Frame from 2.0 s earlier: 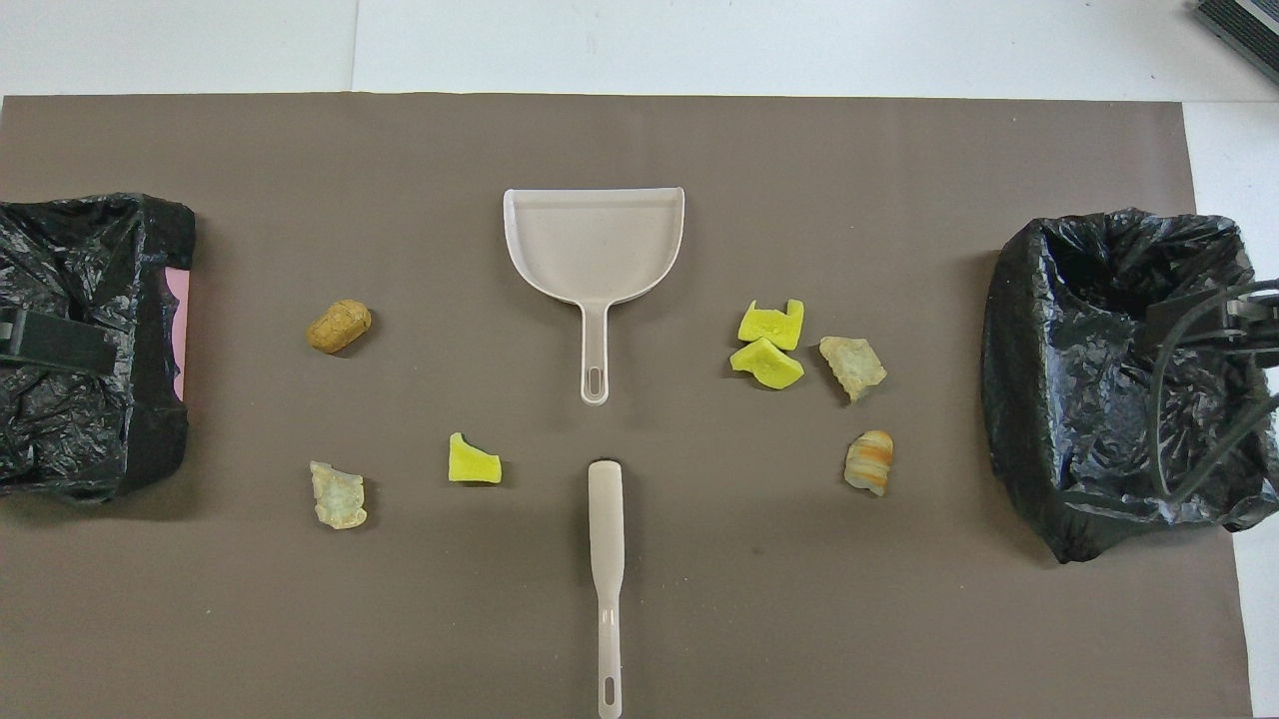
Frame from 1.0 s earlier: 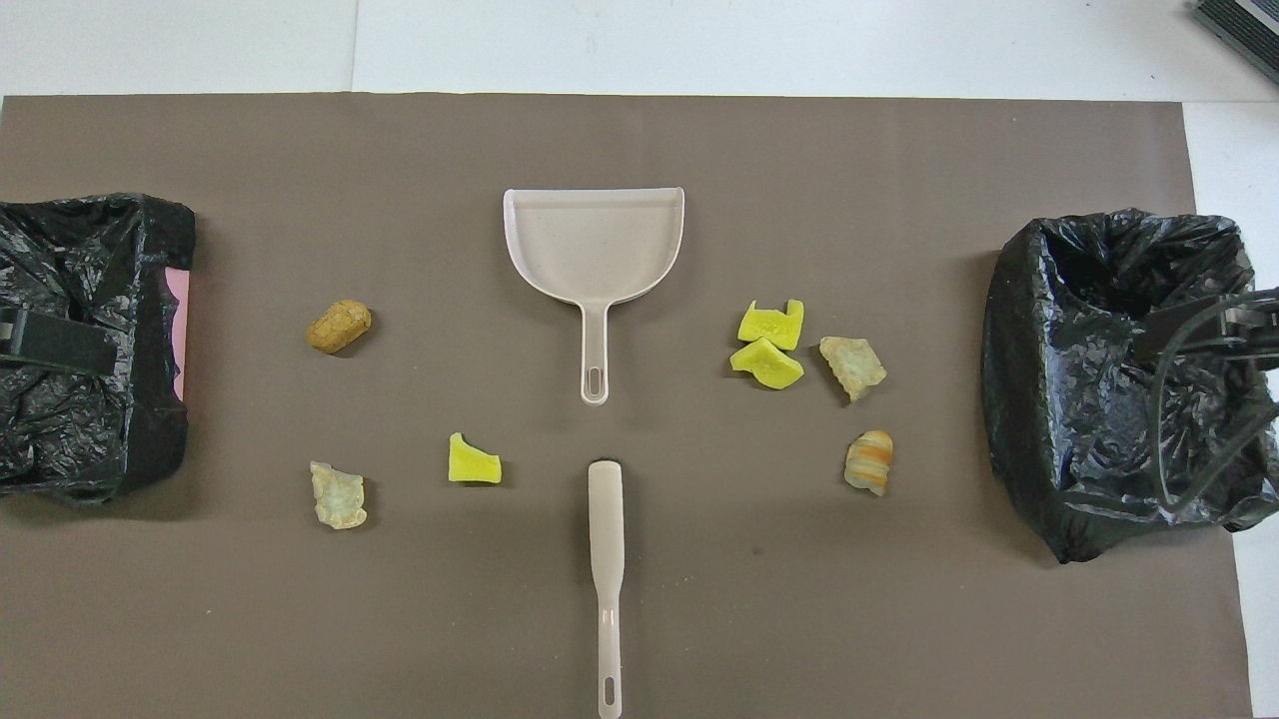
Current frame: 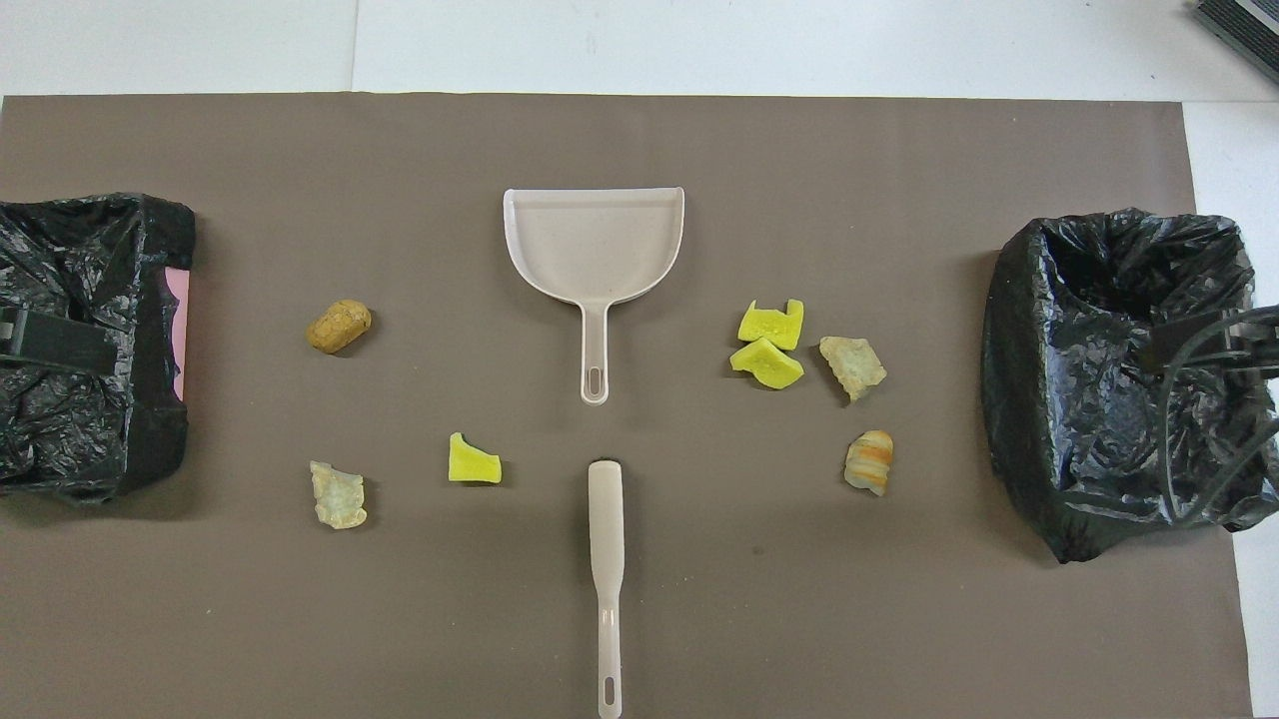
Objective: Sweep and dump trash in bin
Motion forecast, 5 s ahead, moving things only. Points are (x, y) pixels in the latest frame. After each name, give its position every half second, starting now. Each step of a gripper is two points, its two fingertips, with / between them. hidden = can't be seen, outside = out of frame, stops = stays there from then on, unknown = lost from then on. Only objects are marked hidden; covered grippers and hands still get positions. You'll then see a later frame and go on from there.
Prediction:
beige dustpan: (594, 268) (594, 268) (594, 268) (594, 268) (594, 268) (594, 268) (593, 268) (592, 263) (607, 235) (636, 240) (647, 323)
beige hand brush: (605, 587) (605, 587) (605, 587) (605, 587) (605, 587) (605, 587) (605, 587) (606, 587) (569, 581) (463, 556) (348, 539)
robot's left gripper: (100, 359)/outside (164, 388)/(40, 374) (299, 494)/(186, 475) (491, 556)/(393, 545) (600, 620)/(514, 614) (643, 651)/(566, 645) (640, 650)/(574, 646) (621, 644)/(595, 643) (592, 649)/(570, 648) (475, 608)/(452, 611) (372, 586)/(348, 595)
robot's right gripper: (1260, 360)/(1147, 358) (1182, 340)/(1073, 347) (1005, 297)/(907, 314) (810, 293)/(725, 302) (684, 321)/(607, 328) (643, 331)/(573, 337) (618, 335)/(584, 339) (613, 336)/(589, 339) (659, 290)/(634, 298) (706, 305)/(683, 319) (745, 353)/(728, 375)

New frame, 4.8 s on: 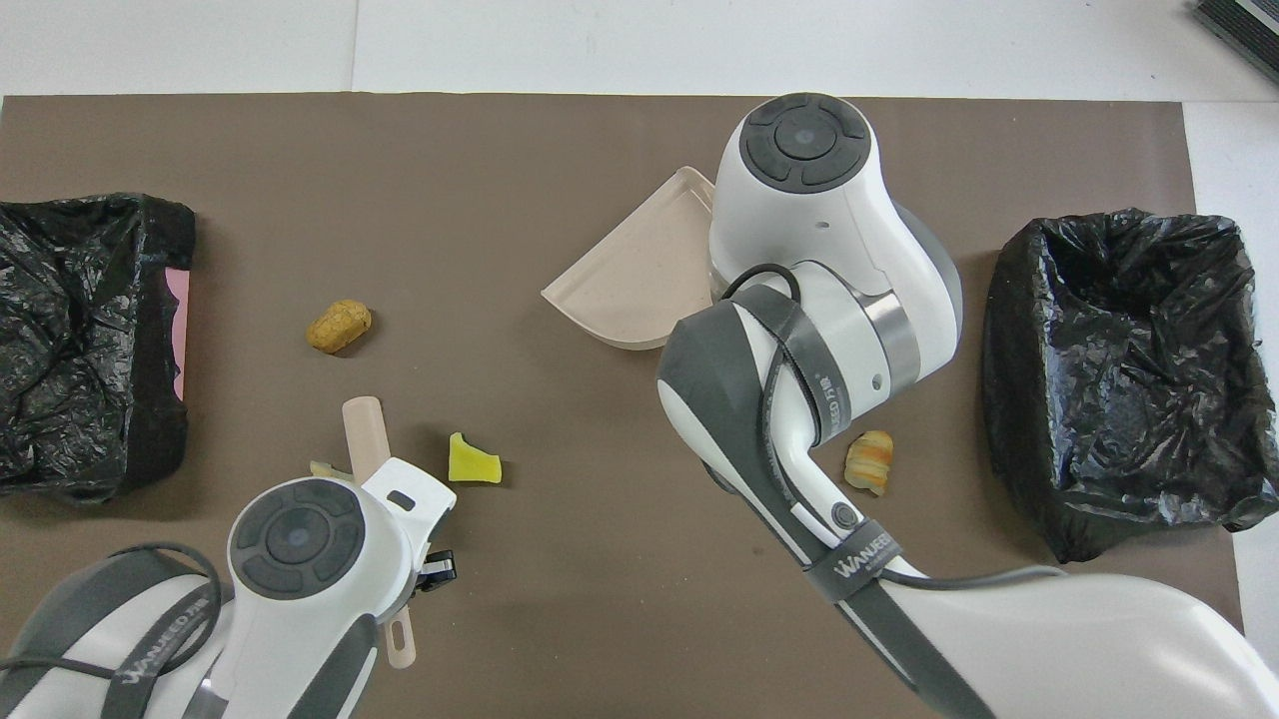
beige dustpan: (658, 278) (634, 380) (649, 443) (645, 445) (634, 444) (629, 443) (627, 443) (627, 442) (626, 440) (616, 431) (608, 425)
beige hand brush: (382, 531) (307, 550) (304, 576) (345, 541) (393, 530) (442, 534) (508, 537) (471, 488) (395, 426) (318, 397) (283, 385)
pale and orange pastry piece: (338, 495) (338, 495) (338, 495) (387, 467) (446, 459) (495, 460) (567, 469) (590, 471) (590, 470) (579, 459) (570, 453)
yellow sponge scrap with green backing: (474, 461) (474, 461) (474, 461) (474, 461) (498, 465) (530, 470) (595, 480) (617, 482) (618, 480) (606, 470) (596, 465)
robot's left gripper: (406, 586)/(382, 592) (336, 597)/(312, 607) (329, 628)/(305, 637) (360, 594)/(337, 597) (403, 586)/(382, 584) (441, 589)/(421, 586) (516, 607)/(495, 603) (529, 550)/(508, 549) (387, 470)/(365, 470) (240, 415)/(217, 413) (274, 440)/(253, 436)
robot's right gripper: (747, 325)/(727, 344) (728, 398)/(716, 423) (742, 427)/(741, 455) (732, 423)/(733, 450) (721, 420)/(722, 446) (715, 420)/(717, 447) (715, 420)/(717, 447) (716, 420)/(717, 446) (714, 417)/(715, 443) (701, 409)/(701, 435) (698, 410)/(697, 436)

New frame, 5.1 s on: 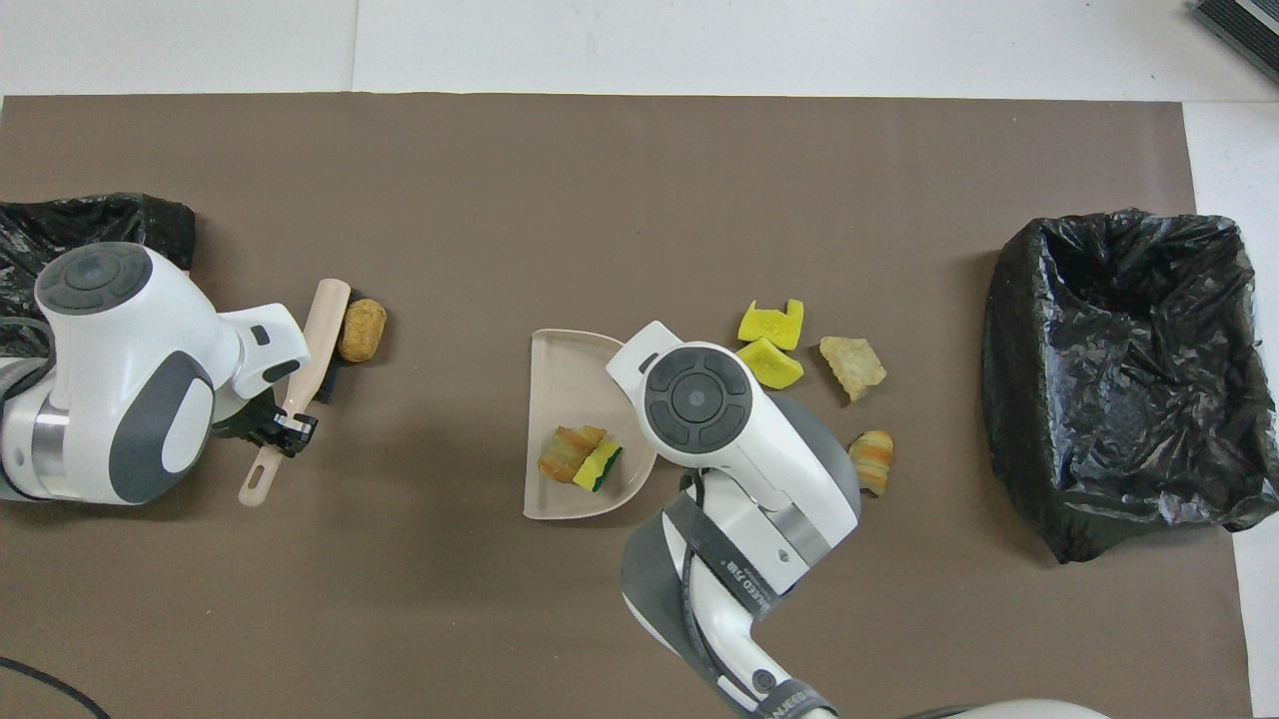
beige dustpan: (608, 425) (608, 425) (608, 425) (614, 416) (621, 398) (621, 388) (631, 408) (648, 426) (649, 433) (639, 419) (632, 395)
beige hand brush: (296, 391) (392, 433) (484, 457) (500, 457) (487, 452) (476, 442) (461, 424) (464, 427) (492, 444) (524, 464) (532, 464)
brown potato-like nugget: (362, 330) (455, 368) (546, 393) (557, 386) (536, 361) (525, 348) (527, 350) (528, 352) (549, 361) (588, 378) (621, 384)
pale and orange pastry piece: (570, 453) (570, 453) (570, 453) (574, 444) (579, 426) (580, 416) (592, 438) (611, 458) (613, 463) (608, 453) (605, 437)
yellow sponge scrap with green backing: (596, 465) (596, 465) (596, 465) (600, 458) (607, 441) (608, 433) (626, 456) (646, 475) (647, 481) (641, 465) (638, 442)
robot's left gripper: (290, 446)/(269, 441) (383, 487)/(364, 482) (486, 512)/(466, 508) (515, 513)/(494, 511) (491, 503)/(469, 503) (492, 494)/(471, 495) (470, 477)/(449, 478) (466, 481)/(446, 480) (487, 494)/(468, 490) (540, 531)/(521, 524) (537, 523)/(516, 519)
robot's right gripper: (697, 410)/(697, 436) (697, 411)/(696, 437) (697, 411)/(696, 437) (699, 407)/(698, 433) (716, 389)/(714, 415) (719, 384)/(716, 411) (728, 394)/(728, 421) (739, 407)/(740, 434) (744, 414)/(745, 440) (735, 413)/(734, 439) (716, 397)/(712, 423)

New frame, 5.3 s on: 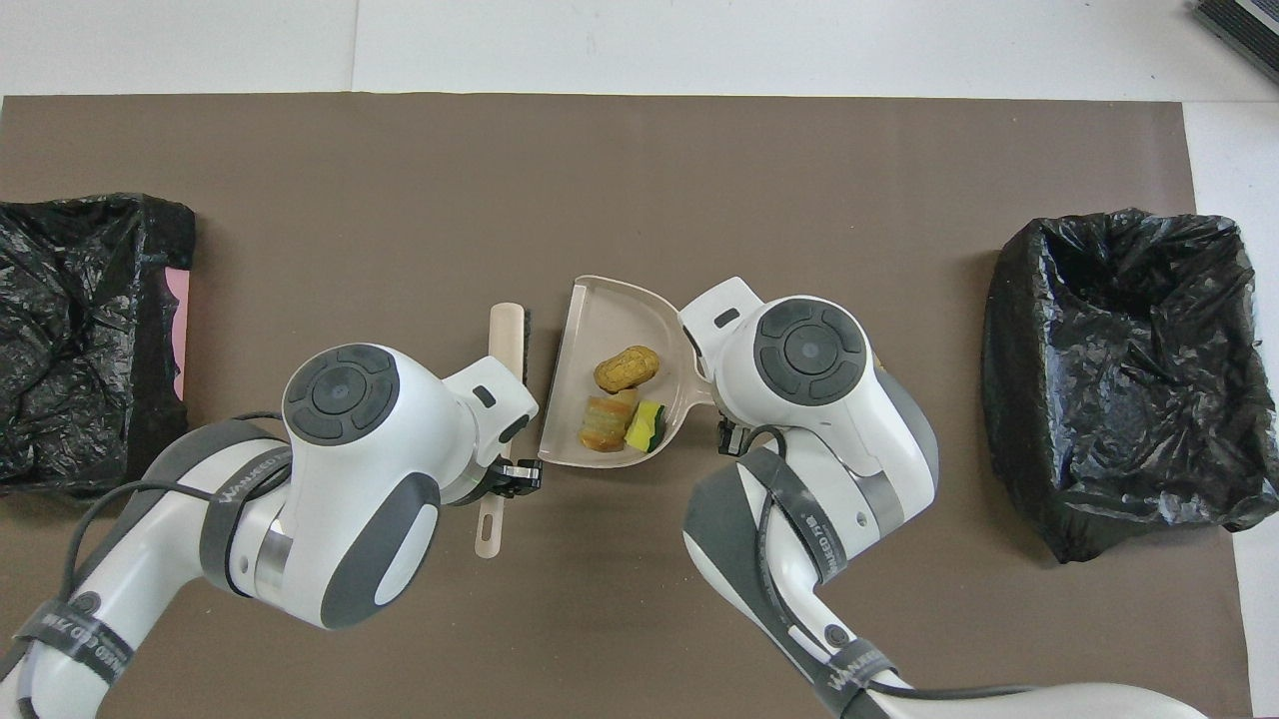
beige dustpan: (637, 377) (686, 356) (795, 344) (959, 361) (1086, 364) (1183, 375) (1252, 409) (1272, 435) (1274, 431) (1268, 414) (1241, 388)
beige hand brush: (500, 429) (504, 503) (569, 606) (601, 643) stops
brown potato-like nugget: (627, 367) (675, 348) (784, 334) (939, 349) (1061, 353) (1148, 362) (1199, 390) (1187, 408) (1142, 393) stops
pale and orange pastry piece: (608, 421) (660, 403) (772, 396) (927, 414) (1047, 416) (1139, 424) (1205, 453) (1193, 474) (1156, 461) stops
yellow sponge scrap with green backing: (643, 425) (701, 406) (819, 396) (981, 412) (1105, 415) (1201, 422) (1270, 445) (1250, 470) (1220, 471) (1191, 457) hidden
robot's left gripper: (505, 484)/(483, 483) (514, 558)/(491, 560) (591, 672)/(568, 675) (616, 712)/(595, 714) (640, 695)/(586, 700) (631, 584)/(551, 581) (508, 416)/(421, 409) (285, 348)/(183, 327) (110, 355)/outside (94, 358)/outside (93, 360)/outside
robot's right gripper: (733, 380)/(728, 406) (787, 351)/(784, 378) (920, 325)/(922, 355) (1097, 331)/(1101, 361) (1225, 334)/(1229, 365) outside outside outside outside outside outside

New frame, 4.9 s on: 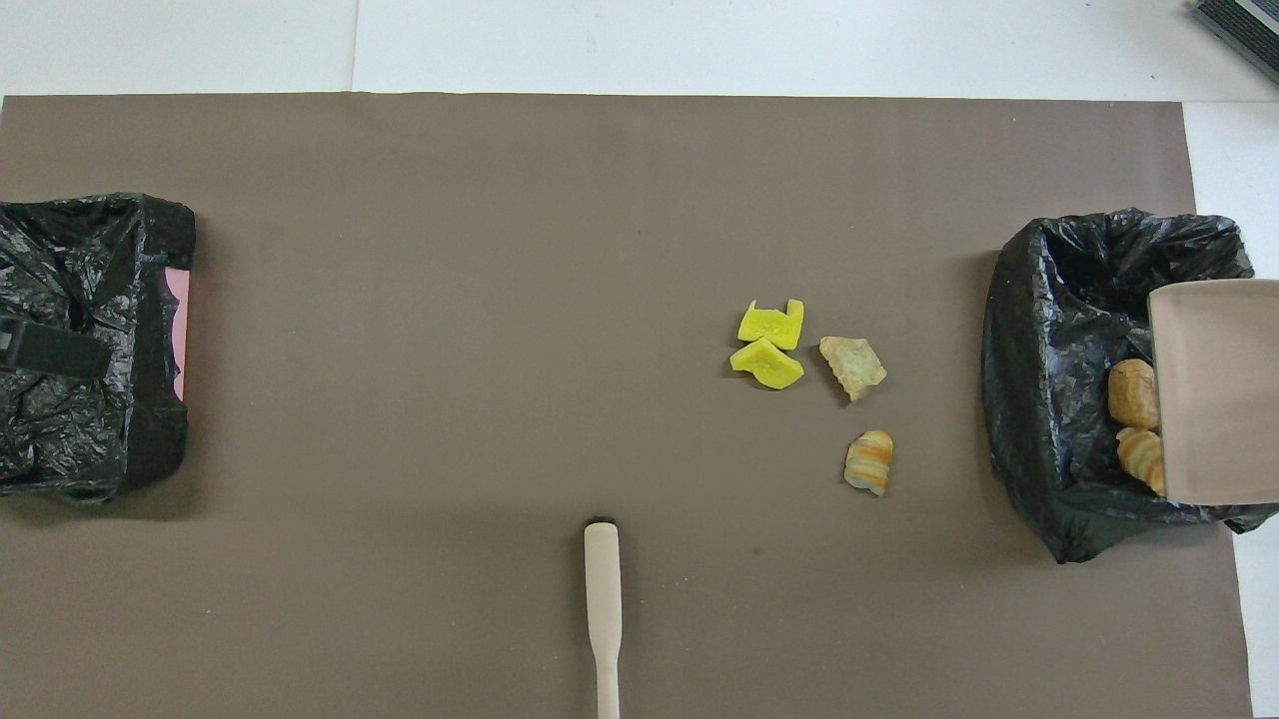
beige dustpan: (1259, 391) (1117, 366) (971, 345) (833, 339) (744, 334) (659, 326) (600, 318) stops
robot's left gripper: (92, 360)/outside (85, 360)/outside (84, 360)/outside (82, 361)/outside (80, 360)/outside (80, 360)/outside (80, 360)/outside (80, 360)/outside (81, 361)/outside (165, 348)/(46, 321) (414, 352)/(316, 331)
robot's right gripper: outside outside (1107, 349)/(1102, 379) (952, 379)/(938, 405) (834, 392)/(812, 408) (696, 407)/(670, 412) (610, 403)/(583, 404) (660, 395)/(583, 397) (678, 466)/(590, 473) (664, 578)/(576, 582) (655, 641)/(571, 645)

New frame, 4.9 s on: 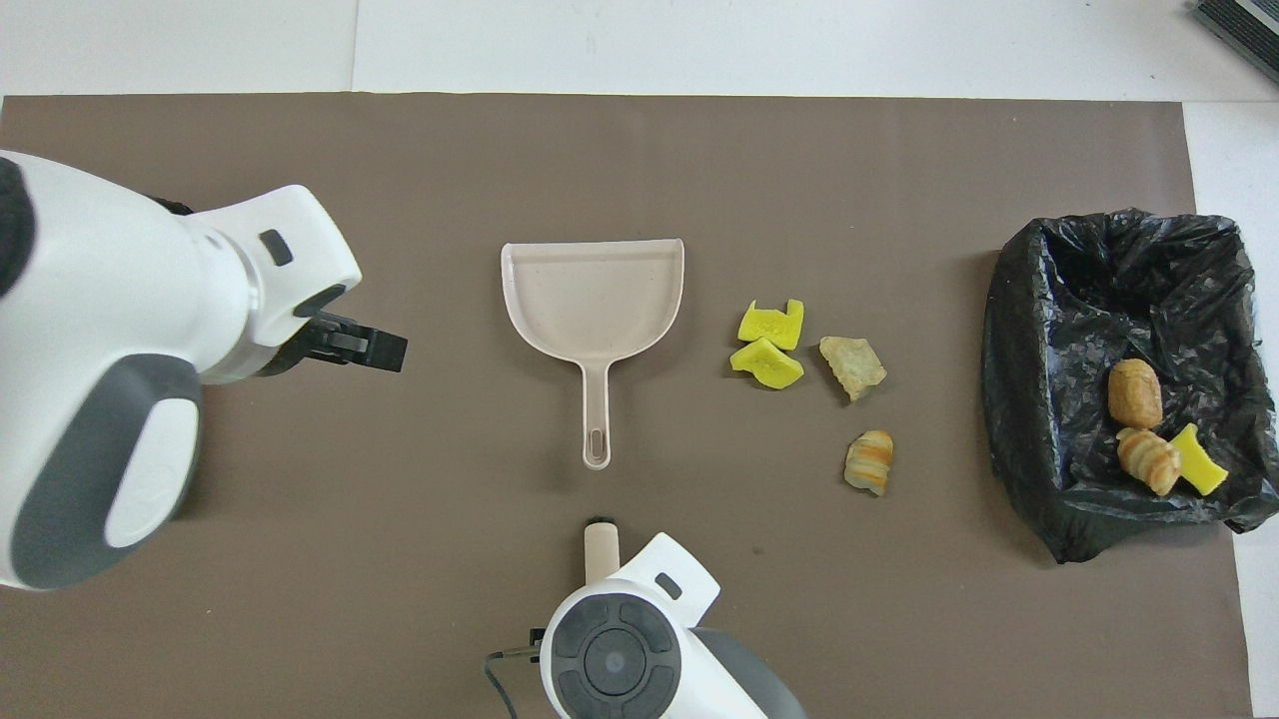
beige dustpan: (594, 320) (594, 320) (594, 320) (594, 319) (595, 316) (584, 304) (579, 334) (596, 363) (604, 372) stops
beige hand brush: (604, 645) (604, 645) (606, 645) (610, 645) (630, 626) (710, 574) (821, 520) (914, 503) (900, 509) (864, 482) (838, 446)
notched yellow sponge scrap: (771, 324) (771, 324) (771, 324) (771, 324) (771, 324) (771, 324) (771, 324) (771, 324) (771, 324) (771, 324) (741, 324)
pale bread chunk: (851, 365) (851, 365) (851, 365) (851, 365) (851, 365) (851, 365) (851, 365) (851, 365) (847, 363) (834, 357) (801, 338)
orange striped pastry piece: (869, 461) (869, 461) (869, 461) (869, 461) (869, 461) (869, 461) (869, 461) (869, 461) (863, 456) (842, 438) (815, 408)
robot's left gripper: (387, 349)/(287, 326) (555, 372)/(472, 362) (626, 414)/(550, 408) (622, 420)/(555, 416) (595, 411)/(571, 409) (537, 398)/(515, 386) (489, 403)/(474, 382) (492, 394)/(487, 369) (496, 398)/(492, 373) (498, 401)/(493, 376) (498, 415)/(493, 391)
robot's right gripper: (659, 634)/(573, 638) (643, 681)/(567, 690) (650, 700)/(588, 708) (630, 702)/(610, 704) (642, 688)/(620, 690) (719, 633)/(696, 630) (838, 560)/(815, 554) (924, 557)/(902, 550) (903, 558)/(882, 552) (871, 527)/(851, 523) (850, 485)/(830, 482)

